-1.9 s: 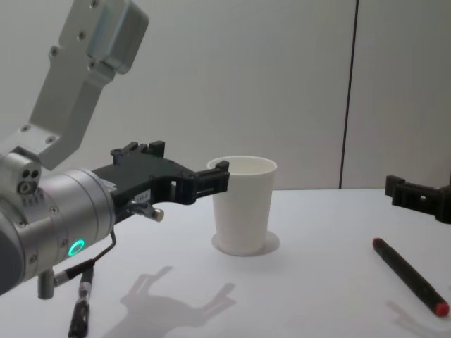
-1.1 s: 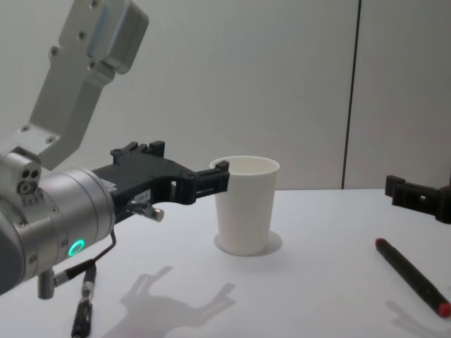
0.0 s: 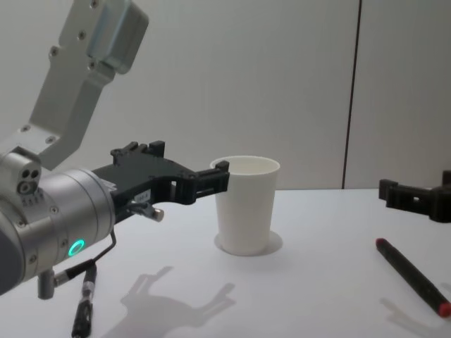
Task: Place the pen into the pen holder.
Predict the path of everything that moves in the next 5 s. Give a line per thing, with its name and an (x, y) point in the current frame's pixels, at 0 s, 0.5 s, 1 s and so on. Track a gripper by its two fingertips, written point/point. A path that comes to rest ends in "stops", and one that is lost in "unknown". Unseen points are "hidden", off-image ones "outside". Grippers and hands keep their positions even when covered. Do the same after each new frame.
black marker with red ends: (412, 277) (412, 277) (412, 277) (412, 277) (412, 277) (412, 277) (412, 277) (413, 276) (415, 273) (415, 262) (411, 233)
right gripper: (383, 189)/(447, 180) (376, 199)/(438, 193) (375, 213)/(435, 207) (376, 226)/(435, 220) (366, 231)/(423, 225) (360, 235)/(415, 229) (360, 240)/(410, 233) (370, 245)/(396, 239) (378, 247)/(387, 241) (377, 234)/(387, 229) (375, 201)/(384, 195)

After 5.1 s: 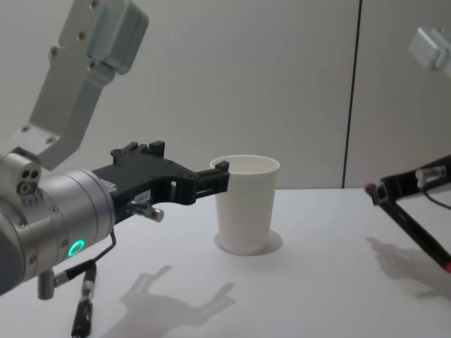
black marker with red ends: (411, 229) (400, 187) (387, 144) (370, 87) (357, 41) (334, 40) (292, 67) (260, 87) (250, 94) (245, 97) (241, 124)
right gripper: (374, 196)/(383, 190) (366, 154)/(377, 150) (355, 111)/(369, 106) (343, 51)/(359, 45) (333, 4)/(350, 3) (309, 1)/(326, 0) (268, 29)/(284, 24) (237, 51)/(252, 43) (226, 59)/(242, 51) (221, 63)/(238, 54) (211, 68)/(237, 54)

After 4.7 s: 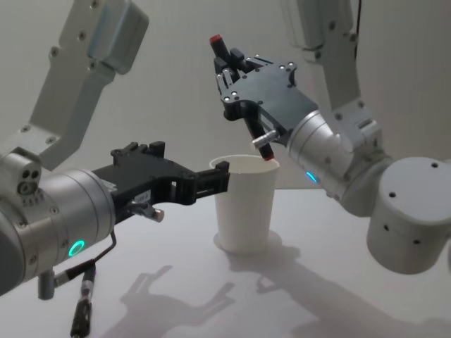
black marker with red ends: (242, 97) (241, 147) (244, 182) (250, 189) stops
left gripper: (159, 148)/(223, 170) (159, 148)/(223, 170) (159, 148)/(223, 170) (159, 148)/(223, 170) (159, 148)/(223, 170) (159, 148)/(223, 170) (159, 148)/(223, 170) (159, 148)/(223, 170) (159, 148)/(223, 170) (158, 148)/(222, 170) (143, 156)/(208, 178)
right gripper: (218, 63)/(235, 55) (204, 72)/(239, 54) (193, 79)/(244, 51) (199, 79)/(257, 47) (228, 76)/(288, 46) (273, 74)/(333, 47) (333, 96)/(393, 72) (352, 116)/(410, 94) (372, 137)/(428, 116) (387, 154)/(443, 134) (389, 157)/(444, 136)

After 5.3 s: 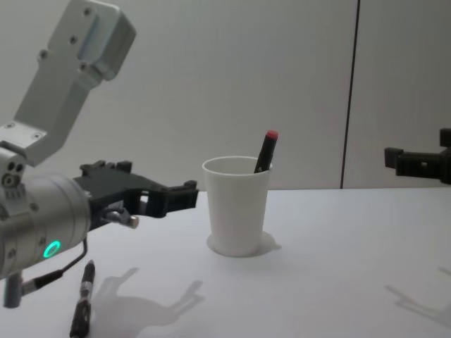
black and silver ballpoint pen: (84, 302) (84, 302) (84, 302) (84, 302) (84, 302) (84, 302) (86, 303) (87, 302) (87, 301) (99, 254) (111, 207)
left gripper: (127, 168)/(192, 189) (97, 192)/(163, 208) (77, 217)/(147, 230) (61, 243)/(134, 255) (52, 263)/(127, 278) (55, 278)/(118, 292) (74, 300)/(96, 304) (78, 305)/(92, 307) (79, 305)/(92, 307) (90, 260)/(102, 262) (100, 215)/(112, 218)

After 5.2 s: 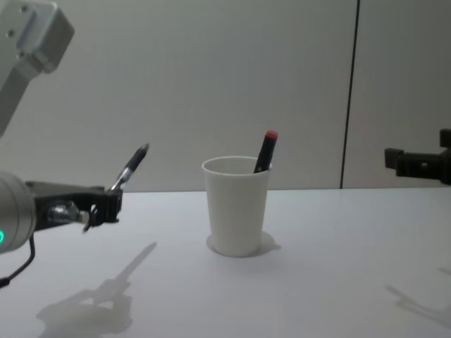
black and silver ballpoint pen: (116, 188) (161, 149) (206, 113) (250, 98) (281, 102) (306, 108) (319, 109) (324, 109) stops
left gripper: (104, 197)/(116, 200) (145, 161)/(158, 164) (185, 129)/(200, 132) (226, 116)/(240, 120) (255, 119)/(270, 124) (279, 125)/(294, 131) (290, 127)/(306, 133) (295, 127)/(310, 134) stops
right gripper: (389, 158)/(444, 138) (389, 158)/(444, 138) (389, 158)/(444, 138) (389, 158)/(444, 138) (389, 158)/(444, 138) (389, 158)/(444, 138) (389, 157)/(444, 137) (389, 155)/(444, 135) (391, 150)/(443, 132) (384, 141)/(428, 128) (384, 125)/(418, 119)

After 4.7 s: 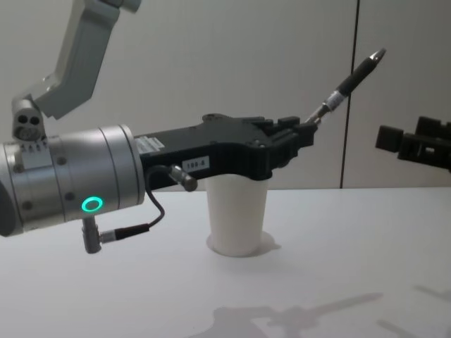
right gripper: (381, 137)/(421, 126) (385, 117)/(416, 115) (388, 101)/(417, 110) (367, 95)/(390, 109) (347, 89)/(363, 107) (333, 81)/(342, 104) (343, 64)/(342, 90) (345, 61)/(345, 82) (346, 62)/(349, 73) (345, 61)/(348, 70) (344, 61)/(347, 69)

